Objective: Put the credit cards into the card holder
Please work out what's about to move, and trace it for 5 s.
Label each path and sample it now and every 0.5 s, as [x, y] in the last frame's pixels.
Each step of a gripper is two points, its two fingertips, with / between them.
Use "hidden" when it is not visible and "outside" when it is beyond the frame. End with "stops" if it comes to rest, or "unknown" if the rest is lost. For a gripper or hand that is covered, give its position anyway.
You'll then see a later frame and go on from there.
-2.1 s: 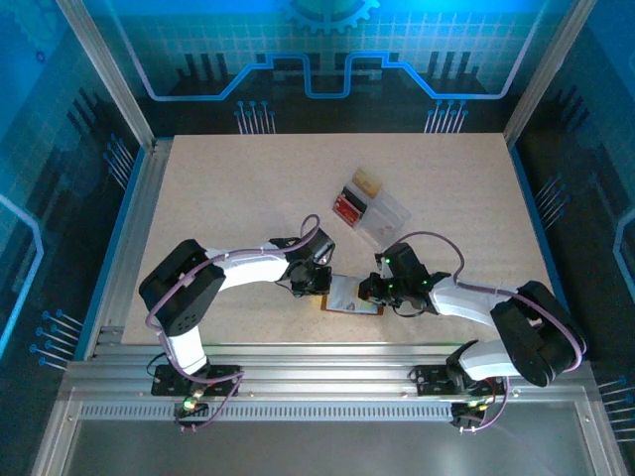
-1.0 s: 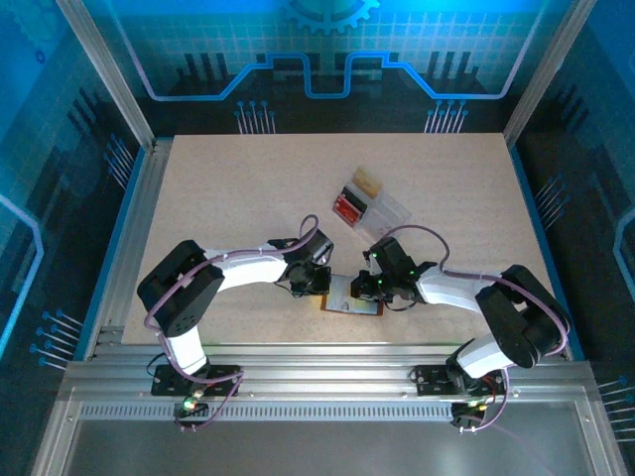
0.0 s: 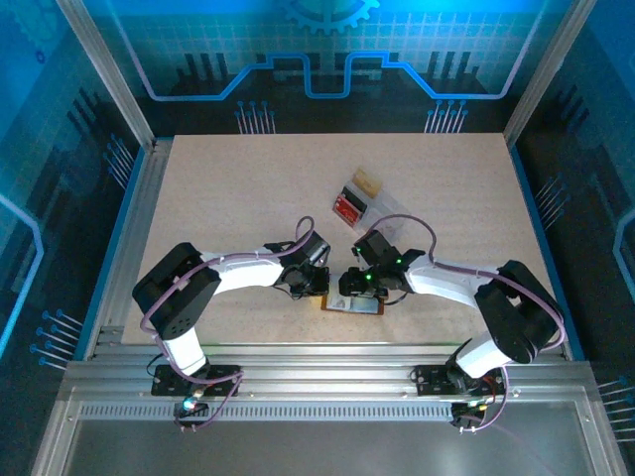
robot's right gripper: [343, 290]/[353, 291] [357, 288]/[369, 287] [360, 290]/[369, 289] [363, 288]/[363, 288] [348, 285]/[351, 284] [332, 282]/[345, 281] [362, 280]/[370, 278] [367, 281]/[375, 279] [368, 281]/[368, 281] [363, 274]/[363, 274] [346, 278]/[346, 278]

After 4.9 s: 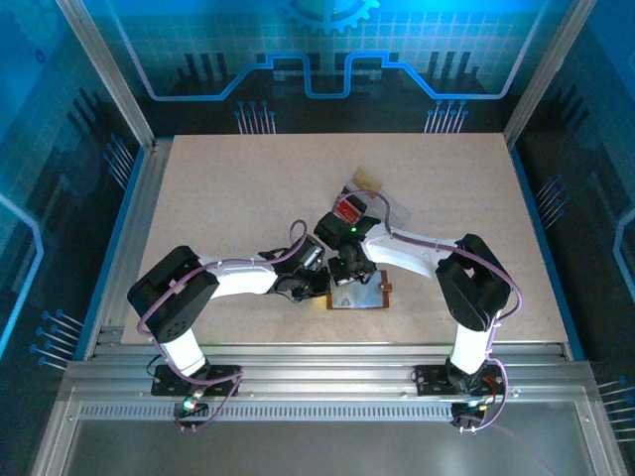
robot's left gripper: [326, 293]/[327, 293] [330, 293]/[331, 293] [332, 293]/[333, 292] [332, 293]/[333, 292] [332, 292]/[333, 292] [315, 302]/[321, 300] [297, 298]/[308, 292] [303, 284]/[317, 279] stops
robot's right gripper: [350, 277]/[350, 277] [340, 284]/[346, 283] [341, 275]/[356, 274] [352, 285]/[366, 285] [346, 285]/[356, 285] [329, 286]/[342, 285] [348, 242]/[369, 240] [382, 224]/[403, 216] [382, 222]/[401, 213] [387, 219]/[399, 213] [388, 215]/[397, 210]

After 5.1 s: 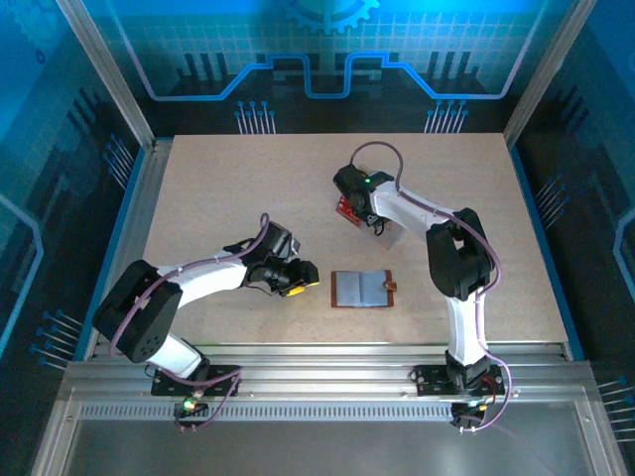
pale patterned credit card: hidden hidden hidden hidden hidden [378, 256] [370, 271] [364, 286] [360, 289] stops
robot's left gripper: [303, 288]/[317, 282] [304, 287]/[317, 281] [305, 286]/[318, 280] [304, 286]/[318, 280] [304, 287]/[319, 280] [305, 292]/[322, 287] [308, 294]/[325, 290] [308, 294]/[325, 290] [307, 295]/[324, 292] [309, 297]/[325, 294] [311, 299]/[329, 297]
robot's right gripper: [388, 214]/[397, 209] [391, 212]/[394, 210] [390, 212]/[390, 212] [383, 216]/[383, 216] [376, 215]/[376, 215] [379, 231]/[379, 231] [373, 277]/[373, 277] [369, 282]/[369, 282] [365, 286]/[368, 286] [359, 286]/[364, 286] [360, 285]/[360, 285]

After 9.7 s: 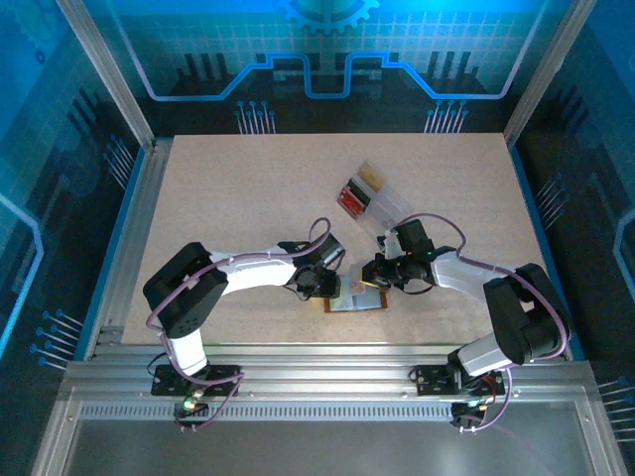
pale patterned credit card: [358, 280] [356, 284] [355, 289] [352, 292] [347, 291] stops
robot's right gripper: [361, 279]/[361, 279] [360, 282]/[360, 282] [361, 291]/[361, 291] [359, 294]/[359, 294] [351, 293]/[351, 293] [350, 293]/[350, 293] [351, 292]/[352, 292] [350, 289]/[351, 290] [347, 290]/[355, 290] [350, 284]/[357, 285] [348, 284]/[351, 285]

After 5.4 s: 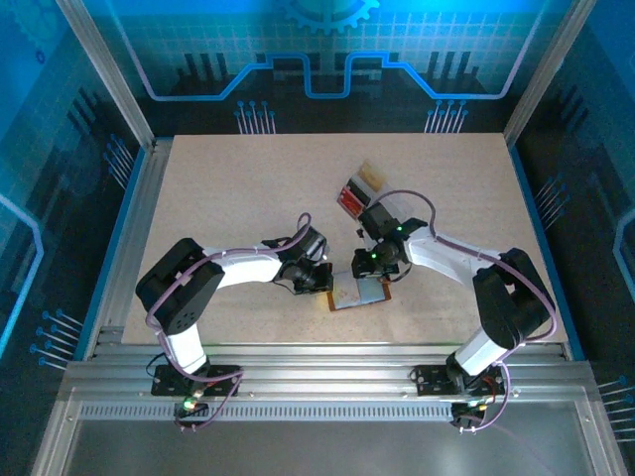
robot's right gripper: [358, 274]/[366, 274] [366, 275]/[374, 273] [365, 278]/[370, 277] [362, 275]/[362, 275] [346, 279]/[350, 278] [340, 276]/[353, 274] [372, 279]/[388, 277] [366, 277]/[381, 275] [365, 277]/[365, 277] [344, 281]/[344, 281] [335, 281]/[341, 281]

